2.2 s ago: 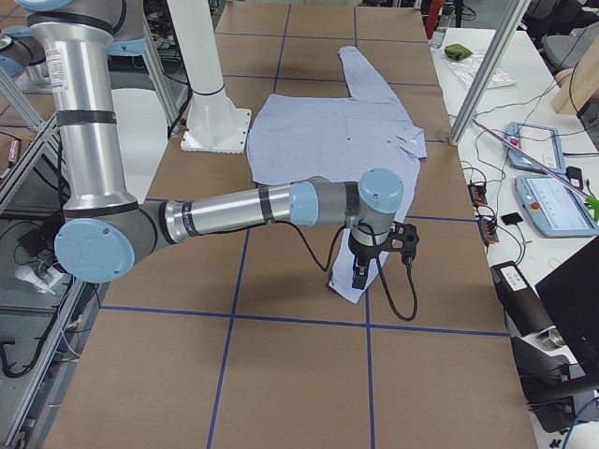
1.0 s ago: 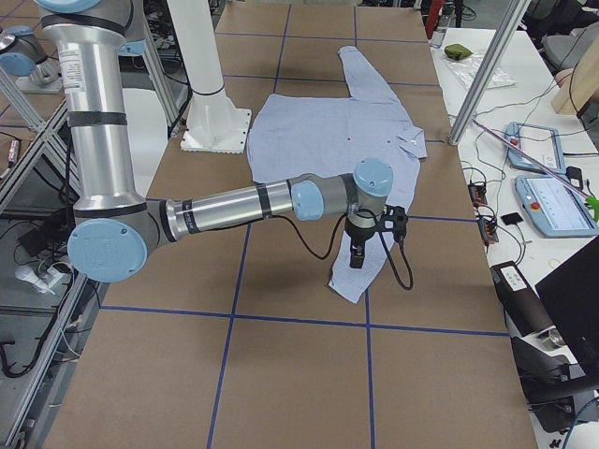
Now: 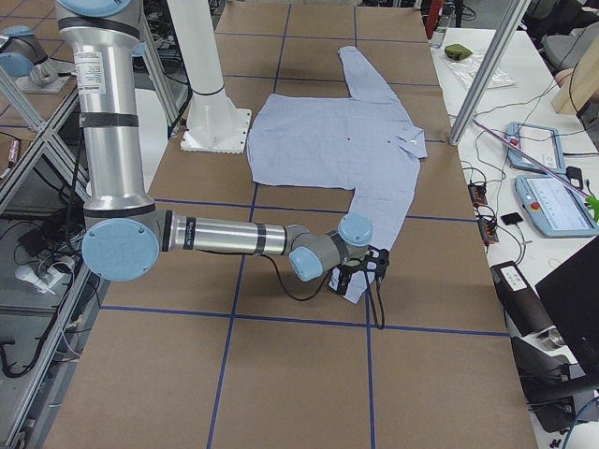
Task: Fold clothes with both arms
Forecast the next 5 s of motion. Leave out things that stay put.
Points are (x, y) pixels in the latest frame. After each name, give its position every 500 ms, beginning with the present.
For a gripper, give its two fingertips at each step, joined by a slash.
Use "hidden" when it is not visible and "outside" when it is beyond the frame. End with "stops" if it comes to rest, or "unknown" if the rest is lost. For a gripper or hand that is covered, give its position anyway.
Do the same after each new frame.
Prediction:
light blue shirt: (348, 152) (348, 152) (348, 152) (348, 152) (348, 151) (348, 149) (348, 144) (347, 139) stops
robot's left gripper: outside outside outside outside outside outside outside outside outside outside (356, 4)/(354, 11)
robot's right gripper: (349, 262)/(343, 288) (342, 268)/(334, 293) (339, 271)/(331, 294) (336, 278)/(333, 286) (342, 261)/(341, 263) (364, 207)/(363, 208) (372, 146)/(371, 147) (374, 112)/(374, 113) (373, 103)/(373, 104) (369, 97)/(365, 105) (368, 84)/(360, 101)

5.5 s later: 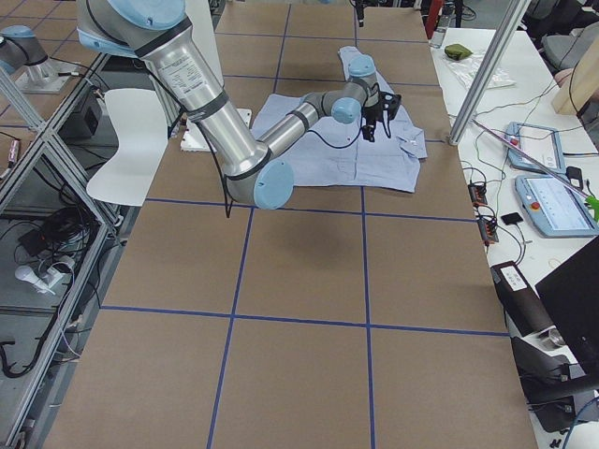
robot's left gripper: (359, 20)/(360, 27) (356, 35)/(357, 41) (349, 44)/(351, 50) (344, 48)/(346, 53) (345, 50)/(345, 51) (352, 47)/(352, 47) (361, 66)/(361, 66) (364, 101)/(364, 101) (372, 124)/(372, 124) (369, 135)/(370, 135) (359, 138)/(370, 140)
robot's right gripper: (379, 119)/(371, 137) (381, 154)/(375, 174) (379, 160)/(372, 181) (379, 160)/(372, 180) (379, 158)/(372, 179) (380, 160)/(374, 180) (377, 168)/(369, 189) (372, 177)/(364, 198) (373, 179)/(365, 201) (375, 177)/(367, 199) (367, 172)/(360, 194)

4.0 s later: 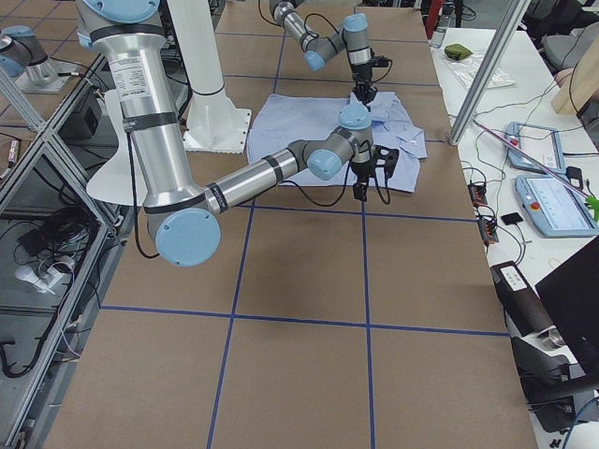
robot's left gripper: (373, 125)/(373, 125) (369, 136)/(369, 136) (359, 138)/(370, 140) (352, 124)/(362, 124) (346, 100)/(352, 101) (344, 95)/(349, 97) (344, 96)/(349, 98) (344, 96)/(349, 98) (337, 94)/(343, 96) (302, 93)/(308, 96) (279, 91)/(284, 97)
robot's right gripper: (373, 179)/(365, 201) (375, 177)/(367, 199) (366, 171)/(359, 193) (325, 155)/(315, 173) (279, 157)/(266, 173) (266, 168)/(252, 182) (266, 172)/(252, 184) (263, 177)/(256, 183) (260, 177)/(260, 178) (261, 172)/(261, 172) (260, 171)/(260, 171)

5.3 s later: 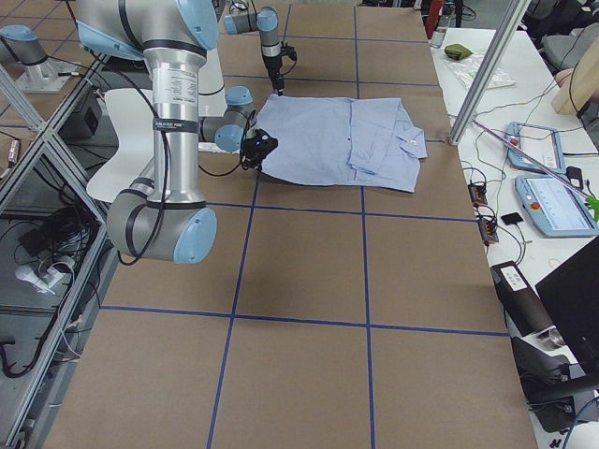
light blue shirt: (344, 142) (344, 142) (344, 142) (344, 142) (347, 142) (351, 141) (355, 140) (362, 140) (369, 140) (376, 140) (378, 142)
robot's left gripper: (276, 90)/(280, 97) (271, 92)/(276, 98) (269, 94)/(273, 99) (270, 95)/(272, 98) (271, 97)/(271, 97) (274, 89)/(274, 89) (310, 75)/(310, 75) (351, 61)/(351, 61) (383, 63)/(383, 63) (399, 79)/(399, 79) (410, 86)/(410, 86)
robot's right gripper: (260, 171)/(260, 171) (260, 171)/(260, 171) (260, 171)/(260, 171) (260, 171)/(259, 171) (260, 170)/(260, 171) (264, 166)/(264, 166) (298, 144)/(298, 144) (339, 137)/(339, 138) (371, 147)/(371, 147) (390, 162)/(390, 162) (404, 173)/(403, 174)

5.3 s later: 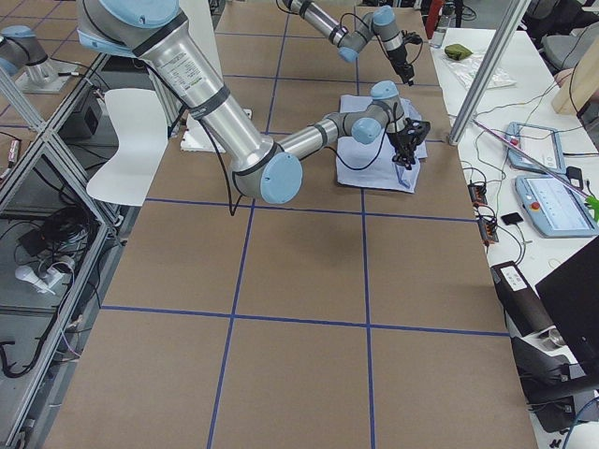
light blue shirt: (379, 142) (379, 142) (379, 142) (379, 142) (379, 142) (370, 142) (356, 142) (343, 142) (328, 143) (313, 145) (299, 146)
robot's left gripper: (406, 84)/(411, 87) (400, 81)/(405, 83) (398, 80)/(403, 82) (397, 79)/(401, 82) (397, 79)/(401, 81) (397, 79)/(401, 81) (397, 78)/(402, 81) (395, 74)/(399, 76) (366, 66)/(370, 67) (334, 77)/(340, 78) (317, 96)/(323, 97)
robot's right gripper: (411, 168)/(409, 172) (387, 147)/(378, 163) (357, 151)/(345, 169) (356, 159)/(341, 175) (353, 171)/(338, 186) (349, 178)/(340, 186) (342, 175)/(341, 176) (295, 149)/(294, 149) (241, 140)/(241, 140) (229, 139)/(222, 144) (244, 136)/(227, 147)

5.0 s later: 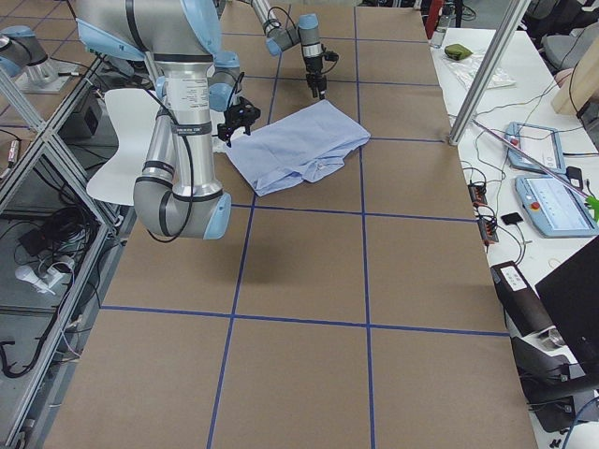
light blue shirt: (298, 146) (301, 144) (305, 142) (310, 140) (326, 137) (336, 136) stops
robot's left gripper: (316, 97)/(322, 99) (317, 106)/(323, 108) (325, 106)/(325, 107) (361, 107)/(361, 107) (390, 105)/(392, 106) (374, 85)/(378, 87) (365, 75)/(368, 76) stops
robot's right gripper: (245, 136)/(228, 147) (267, 137)/(249, 148) (270, 138)/(252, 149) (278, 137)/(260, 148) (287, 132)/(268, 144) (295, 125)/(279, 138) (286, 136)/(279, 149) (284, 138)/(280, 150) (278, 150)/(276, 161) (273, 157)/(271, 169) (286, 145)/(284, 156)

